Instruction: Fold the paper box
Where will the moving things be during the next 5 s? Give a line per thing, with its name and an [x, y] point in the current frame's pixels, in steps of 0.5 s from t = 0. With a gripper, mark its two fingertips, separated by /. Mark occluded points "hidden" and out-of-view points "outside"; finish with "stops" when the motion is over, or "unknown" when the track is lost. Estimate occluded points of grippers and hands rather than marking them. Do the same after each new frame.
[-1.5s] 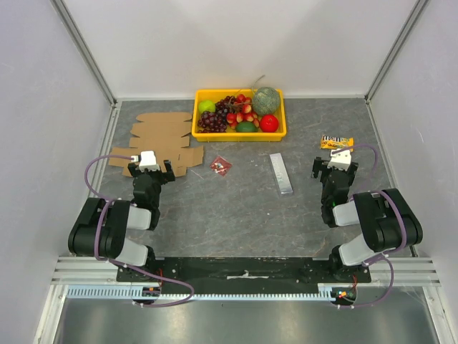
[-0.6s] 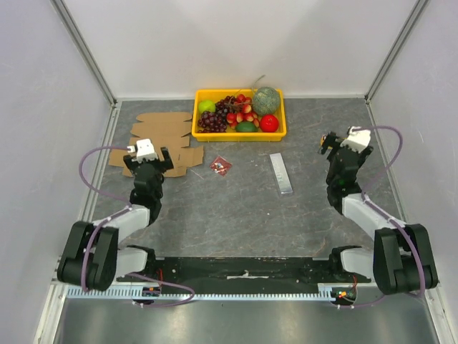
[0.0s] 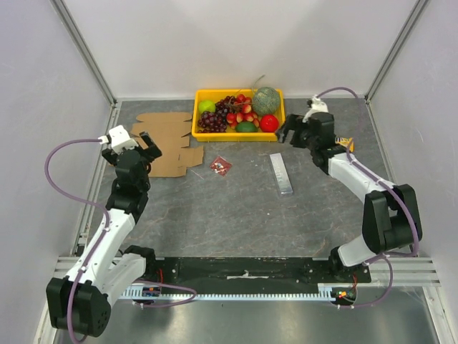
brown cardboard box blank: [160, 145] [160, 145] [160, 145] [160, 145] [158, 147] [151, 158] [154, 177] [182, 185] [200, 199] [198, 204] [196, 203]
robot's left gripper: [125, 149]/[148, 139] [143, 157]/[166, 151] [152, 159]/[174, 156] [154, 159]/[174, 156] [154, 159]/[174, 156] [154, 159]/[174, 156] [153, 159]/[173, 156] [164, 158]/[182, 157] [187, 154]/[201, 160] [203, 157]/[212, 168] [216, 160]/[223, 170]
robot's right gripper: [277, 132]/[296, 135] [213, 154]/[230, 151] [198, 158]/[210, 157] [197, 155]/[206, 155] [195, 155]/[201, 155] [190, 159]/[190, 159] [192, 168]/[192, 168] [220, 156]/[220, 156] [232, 167]/[232, 167] [228, 167]/[228, 167] [226, 166]/[226, 166]

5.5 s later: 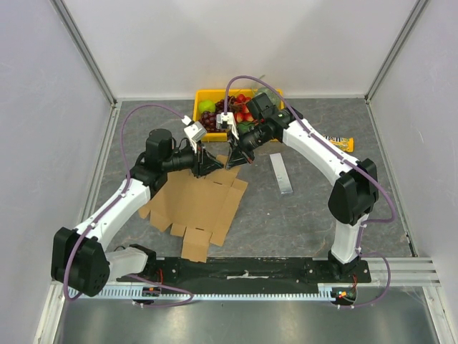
brown cardboard box blank: [192, 205] [194, 206] [196, 191] [197, 184] [198, 182] [198, 183] [198, 184] [207, 173] [231, 211] [232, 206] [231, 203]
robot's left gripper: [222, 163]/[223, 165] [221, 162]/[221, 162] [212, 146]/[212, 146] [209, 140]/[209, 140] [209, 139]/[209, 139] [206, 139]/[206, 139] [201, 139]/[202, 140] [194, 138]/[200, 139] [192, 145]/[199, 146] [190, 149]/[197, 150] [206, 157]/[211, 157]
robot's right gripper: [226, 167]/[226, 167] [236, 159]/[239, 149] [247, 170]/[256, 164] [244, 174]/[251, 168] [234, 188]/[239, 185] [231, 183]/[233, 182] [230, 180]/[230, 180] [237, 161]/[237, 161] [257, 188]/[257, 188] [256, 183]/[256, 183] [254, 178]/[254, 178]

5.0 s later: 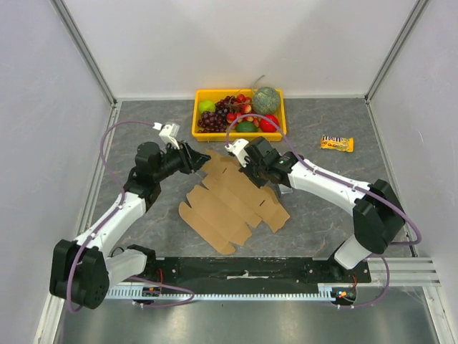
robot's left gripper: [204, 156]/[209, 156] [212, 156]/[216, 157] [216, 153]/[216, 153] [220, 156]/[220, 156] [224, 161]/[224, 161] [225, 168]/[225, 168] [231, 173]/[231, 173] [232, 175]/[232, 175] [209, 172]/[209, 172] [206, 182]/[206, 182] [207, 187]/[207, 187]
robot's right gripper: [254, 178]/[254, 178] [252, 182]/[252, 182] [252, 184]/[252, 184] [252, 184]/[252, 184] [253, 183]/[253, 183] [254, 183]/[254, 183] [252, 184]/[252, 184] [252, 185]/[252, 185] [253, 186]/[253, 186] [258, 186]/[258, 186] [260, 188]/[260, 188]

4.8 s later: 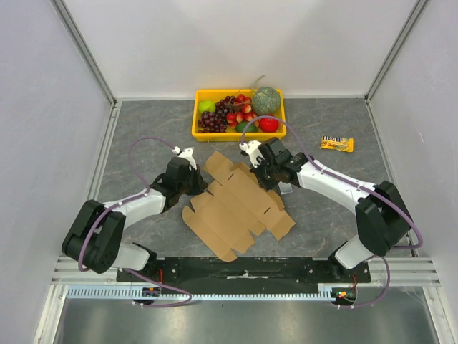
brown cardboard box blank: [235, 207] [235, 209] [234, 211] [234, 210] [235, 210] [235, 210] [235, 211] [238, 213] [241, 217] stops
robot's left gripper: [207, 185]/[207, 185] [207, 187]/[207, 187] [203, 178]/[203, 178] [211, 182]/[211, 182] [217, 186]/[217, 186] [224, 194]/[224, 194] [225, 199]/[225, 199] [219, 178]/[220, 178] [193, 148]/[200, 146] [202, 162]/[207, 160] [214, 178]/[217, 177]

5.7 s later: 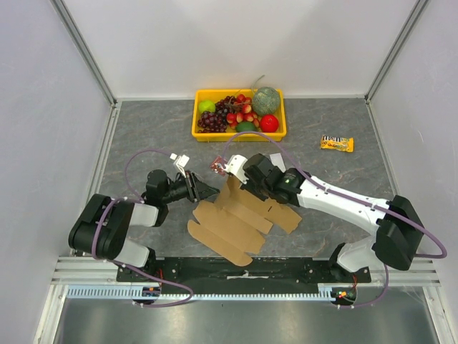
brown cardboard box blank: [240, 217] [243, 219] [245, 221] [247, 228] [246, 232] [243, 231] [243, 226] [244, 218] stops
robot's left gripper: [216, 189]/[219, 190] [215, 190]/[218, 190] [213, 188]/[217, 190] [210, 199]/[216, 204] [213, 202]/[219, 208] [214, 197]/[220, 206] [213, 189]/[223, 201] [212, 189]/[223, 200] [198, 175]/[212, 188] [189, 188]/[204, 191] [193, 188]/[206, 191]
robot's right gripper: [257, 187]/[257, 187] [257, 186]/[257, 186] [259, 188]/[259, 188] [260, 193]/[260, 193] [254, 197]/[254, 197] [254, 194]/[254, 194] [251, 191]/[251, 191] stops

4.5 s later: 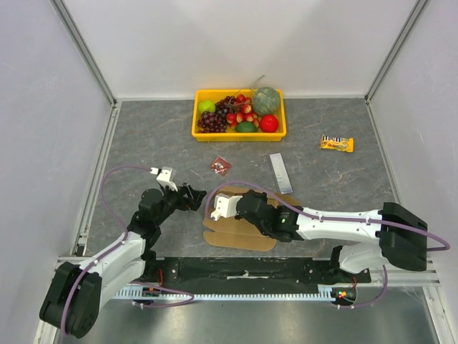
robot's left gripper: [189, 188]/[204, 191] [193, 188]/[206, 191] [198, 190]/[209, 194] [204, 188]/[214, 193] [209, 192]/[218, 198] [211, 191]/[220, 199] [214, 189]/[223, 197] [212, 191]/[222, 199] [214, 194]/[225, 202] stops
robot's right gripper: [250, 190]/[250, 190] [252, 190]/[252, 190] [252, 189]/[252, 189] [250, 186]/[250, 186] [250, 187]/[250, 187] [250, 186]/[250, 186] [246, 181]/[246, 181] [246, 184]/[246, 184] [246, 189]/[246, 186] [246, 191]/[246, 186] [246, 194]/[246, 190]

